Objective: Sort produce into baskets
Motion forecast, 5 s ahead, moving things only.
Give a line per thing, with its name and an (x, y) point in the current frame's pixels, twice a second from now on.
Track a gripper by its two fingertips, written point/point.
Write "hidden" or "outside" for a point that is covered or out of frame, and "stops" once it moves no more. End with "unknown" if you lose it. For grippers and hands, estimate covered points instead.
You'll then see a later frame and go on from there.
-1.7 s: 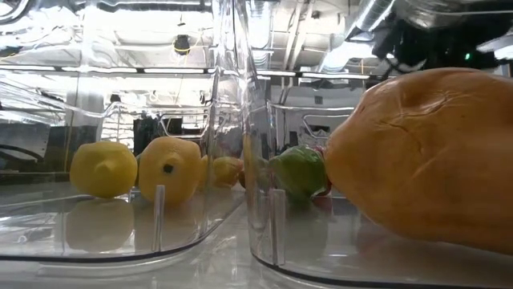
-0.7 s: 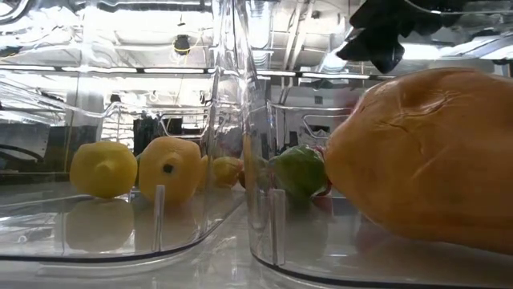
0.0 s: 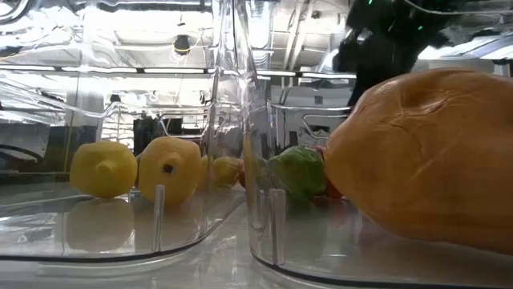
light green vegetable: (299, 173) (299, 173) (299, 173) (299, 173) (299, 173) (299, 173) (301, 173) (309, 175) (302, 175) stops
red bell pepper: (309, 167) (309, 167) (309, 167) (309, 167) (307, 166) (302, 126) (298, 46) hidden hidden hidden hidden
robot's right gripper: (341, 119)/(342, 134) (330, 150)/(337, 177) (332, 156)/(337, 180) (328, 159)/(330, 174) (327, 165)/(328, 169) (318, 128)/(318, 132) (350, 25)/(346, 35) (363, 70)/(358, 91) (307, 127)/(313, 140) (294, 158)/(302, 171) (300, 182)/(306, 185)

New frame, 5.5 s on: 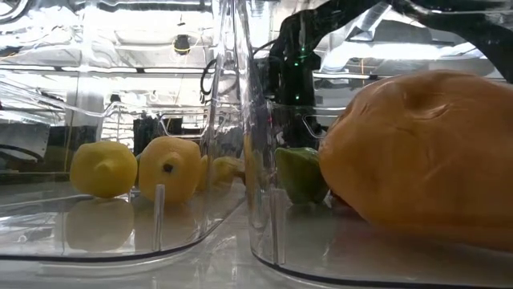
pale garlic bulb: hidden (305, 61) (323, 124) (333, 143) stops
long dark carrot: hidden hidden hidden hidden hidden hidden hidden hidden (271, 114) (302, 66) (332, 73)
robot's right gripper: (305, 182)/(308, 183) (300, 64)/(302, 78) (326, 39)/(321, 67) (250, 80)/(259, 95) (228, 146)/(239, 158) (211, 163)/(223, 169) (222, 182)/(230, 184) (236, 181)/(240, 182) (275, 134)/(277, 136) (297, 46)/(294, 60) (365, 92)/(353, 100)

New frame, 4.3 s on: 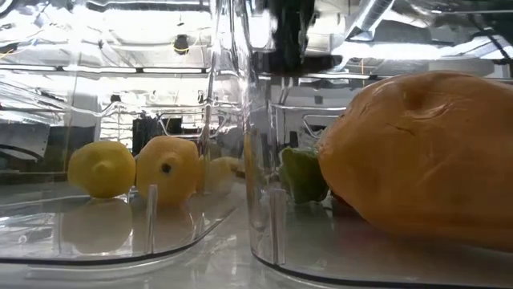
large orange sweet potato: (428, 157) (428, 157) (428, 157) (421, 155) (413, 153) (405, 150) stops
long dark carrot: (290, 63) (320, 70) (351, 77) hidden hidden hidden hidden hidden hidden hidden hidden
robot's right gripper: (281, 72)/(281, 81) (348, 72)/(337, 84) (360, 92)/(350, 101) (362, 91)/(348, 101) (269, 85)/(271, 95) (310, 102)/(314, 100) (386, 136)/(392, 132) (386, 149)/(389, 143) (388, 159)/(391, 151) (389, 153)/(393, 142) (393, 167)/(398, 154)

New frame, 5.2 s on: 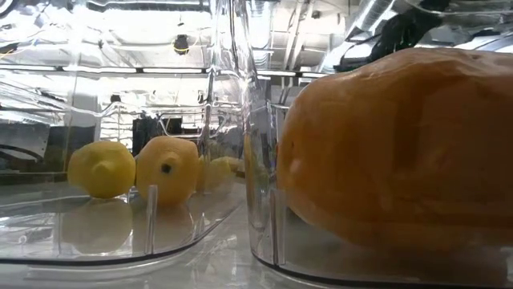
ribbed red tomato: hidden hidden hidden hidden (369, 40) (348, 68) (330, 92) stops
robot's right gripper: (395, 174)/(398, 161) (368, 172)/(370, 163) (350, 161)/(351, 155) (362, 33)/(351, 55) (419, 3)/(400, 49) outside outside outside outside outside (298, 0)/(287, 40)

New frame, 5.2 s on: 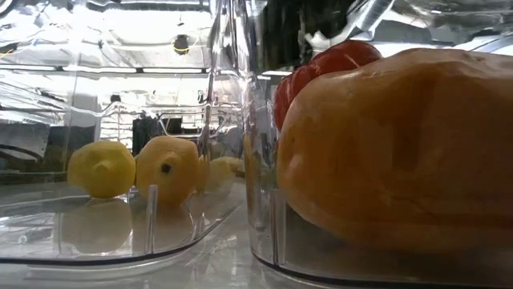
green lime: (277, 42) (252, 85) (228, 128) (204, 171) (204, 171) (204, 171) (204, 171) (204, 171) (204, 171) (196, 171) hidden
dark purple plum: hidden hidden hidden hidden hidden hidden hidden hidden (235, 84) (173, 149) (156, 157)
golden yellow lemon: (168, 170) (166, 170) (165, 170) (164, 170) (164, 170) (164, 170) (164, 170) (164, 170) (153, 168) (85, 167) (49, 167)
robot's right gripper: (252, 44)/(247, 73) (231, 43)/(227, 77) (357, 63)/(340, 85) outside outside outside outside outside outside/(208, 58) (260, 46)/(263, 70) (272, 116)/(276, 125)

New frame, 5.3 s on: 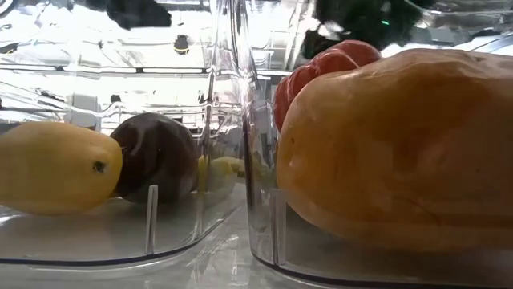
golden yellow lemon: (53, 168) (53, 168) (50, 168) (47, 168) (44, 168) (42, 168) (41, 168) (41, 168) (41, 168) (40, 167) (36, 165)
bright yellow lemon: (101, 169) (101, 169) (98, 170) (95, 170) (92, 170) stops
red fruit with green leaves: hidden hidden hidden hidden hidden hidden hidden (217, 62) (170, 40) (100, 97) (58, 111)
robot's left gripper: (171, 25)/(171, 20) (182, 89)/(186, 77) (176, 118)/(192, 106) (156, 130)/(188, 110) (151, 157)/(183, 143) (152, 166)/(182, 154) (161, 160)/(180, 150) (229, 54)/(236, 28) (184, 46)/(191, 5) (187, 83)/(208, 65) (197, 122)/(225, 105)
robot's right gripper: (289, 111)/(294, 120) (314, 3)/(323, 15) outside/(331, 5) (323, 18)/(333, 22) (321, 19)/(330, 24) (321, 18)/(329, 23) (321, 18)/(329, 23) (322, 23)/(330, 27) stops

